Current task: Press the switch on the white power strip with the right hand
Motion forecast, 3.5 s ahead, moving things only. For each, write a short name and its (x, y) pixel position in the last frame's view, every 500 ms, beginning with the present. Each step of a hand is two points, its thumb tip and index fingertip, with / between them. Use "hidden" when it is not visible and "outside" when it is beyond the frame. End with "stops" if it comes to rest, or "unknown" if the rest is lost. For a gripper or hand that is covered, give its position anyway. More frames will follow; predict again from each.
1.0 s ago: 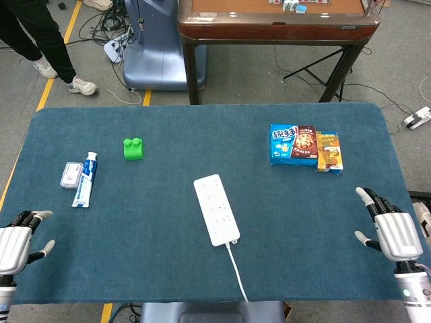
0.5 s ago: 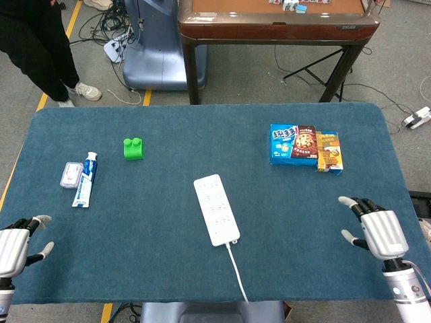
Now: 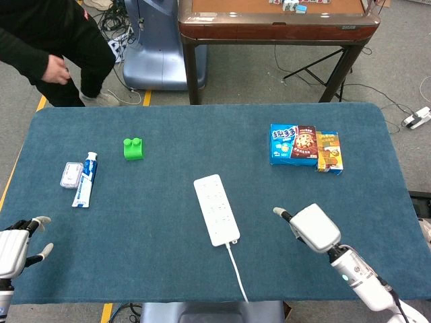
left robot hand: (52, 244)/(50, 220) (44, 242)/(40, 218) (40, 241)/(36, 218) (37, 241)/(33, 217) (36, 241)/(32, 217) (37, 241)/(32, 218) (43, 243)/(40, 220) (53, 247)/(51, 223)
right robot hand: (294, 231)/(274, 210) (261, 232)/(243, 221) (250, 235)/(233, 227) (241, 237)/(225, 230) (239, 236)/(223, 230) (247, 235)/(231, 225) (289, 225)/(274, 206) (343, 223)/(337, 199)

